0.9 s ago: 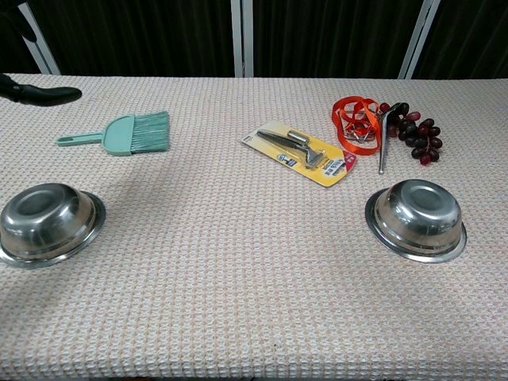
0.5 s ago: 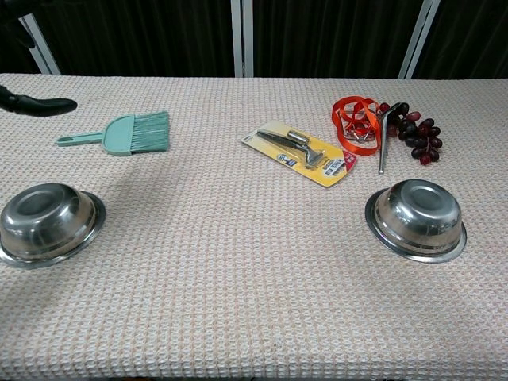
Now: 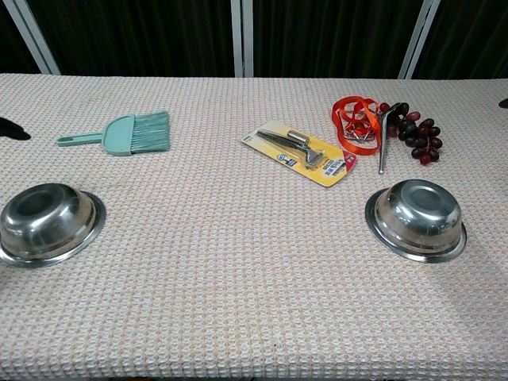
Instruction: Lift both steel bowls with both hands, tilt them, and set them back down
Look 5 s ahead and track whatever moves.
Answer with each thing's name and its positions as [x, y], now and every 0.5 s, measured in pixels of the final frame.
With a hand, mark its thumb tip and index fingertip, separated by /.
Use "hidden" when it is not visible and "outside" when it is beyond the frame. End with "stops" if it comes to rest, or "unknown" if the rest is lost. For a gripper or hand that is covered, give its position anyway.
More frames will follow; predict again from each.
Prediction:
steel bowl: [50, 225] [50, 225] [52, 219] [53, 214] [48, 194] [43, 125] hidden hidden hidden hidden hidden
steel bowl: [416, 221] [416, 221] [416, 221] [415, 220] [417, 202] [434, 118] [438, 5] hidden hidden hidden hidden
left robot hand: [30, 137]/[0, 60] [38, 242]/[79, 165] [43, 240]/[94, 168] [40, 240]/[96, 175] [32, 223]/[84, 161] [25, 152]/[66, 80] outside outside outside outside outside
right robot hand: [506, 187]/[499, 104] [484, 244]/[430, 148] [447, 250]/[398, 165] [437, 252]/[390, 172] [434, 234]/[396, 158] [444, 149]/[421, 75] [435, 5]/[429, 0] outside outside outside outside

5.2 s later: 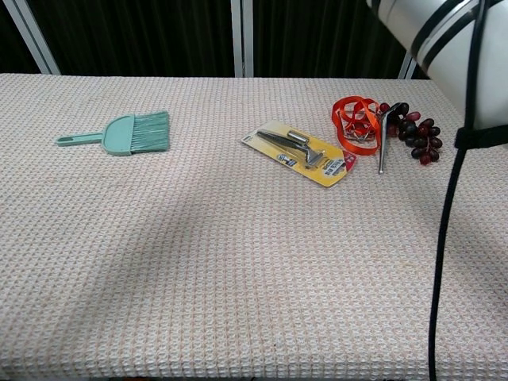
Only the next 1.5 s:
steel bowl: hidden hidden [24, 125] [18, 221]
steel bowl: hidden hidden [458, 99] [465, 204]
left robot hand: outside outside [4, 151]/[46, 78] [0, 248]/[55, 184]
right robot hand: outside outside [462, 135]/[456, 48] [480, 237]/[453, 157]

